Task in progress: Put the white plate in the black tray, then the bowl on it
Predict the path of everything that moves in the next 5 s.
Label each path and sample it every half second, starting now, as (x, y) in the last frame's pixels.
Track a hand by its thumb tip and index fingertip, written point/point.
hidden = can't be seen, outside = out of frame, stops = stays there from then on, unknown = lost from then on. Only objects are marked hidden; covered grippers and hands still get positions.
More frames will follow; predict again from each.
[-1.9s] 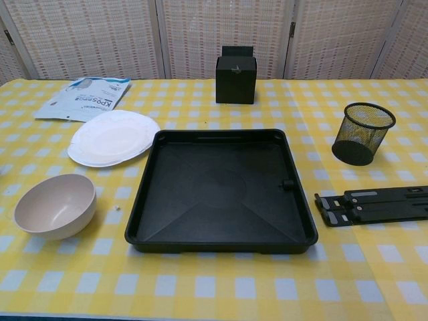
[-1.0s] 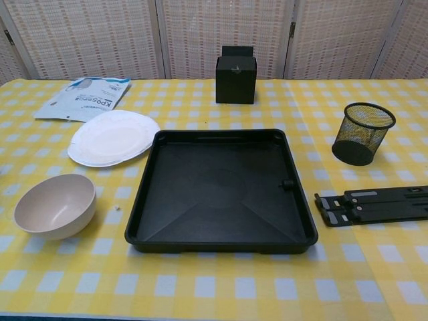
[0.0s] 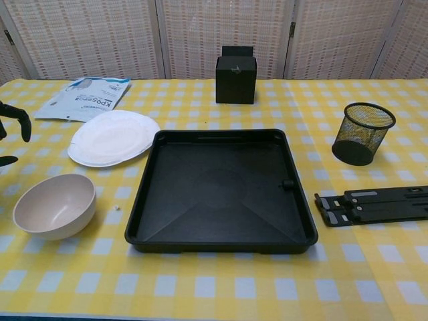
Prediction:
white paper plate: (114, 138) (114, 138) (114, 138) (114, 138) (114, 138) (115, 137) (117, 135) (118, 132) (109, 121) (112, 98) (160, 122)
five-fingered robot hand: (17, 159)/(27, 140) (59, 161)/(64, 148) (83, 166)/(88, 154) (98, 171)/(105, 156) (96, 169)/(103, 155) (98, 167)/(98, 157) (102, 164)/(101, 159) (104, 153)/(102, 150) (102, 121)/(100, 116) (98, 100)/(94, 95) (143, 128)/(141, 124)

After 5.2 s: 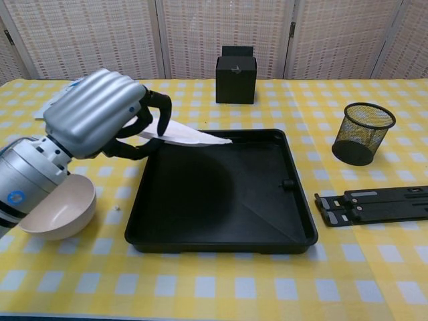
white paper plate: (179, 131) (204, 162) (205, 171) (205, 182) stops
beige bowl: (56, 207) (56, 207) (56, 207) (56, 207) (56, 207) (56, 207) (51, 205) (51, 205) (68, 193) (106, 170) (158, 149)
five-fingered robot hand: (162, 140)/(160, 135) (190, 181)/(190, 174) (191, 198)/(201, 175) (192, 210)/(224, 149) (126, 209)/(144, 169) (95, 237)/(114, 196) (50, 234)/(68, 200) (45, 241)/(64, 206) (52, 215)/(56, 206) (80, 188)/(83, 182) (132, 163)/(134, 157)

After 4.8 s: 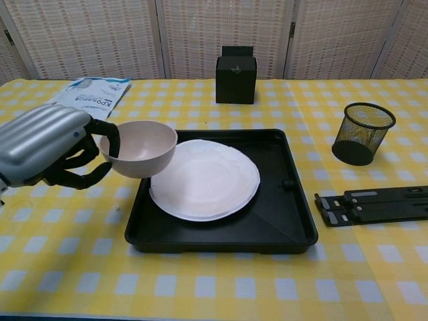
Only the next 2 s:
beige bowl: (138, 148) (187, 150) (209, 156) (210, 161) (210, 162)
five-fingered robot hand: (110, 164)/(113, 158) (163, 163)/(166, 156) (189, 170)/(194, 161) (169, 168)/(184, 131) (146, 160)/(169, 96)

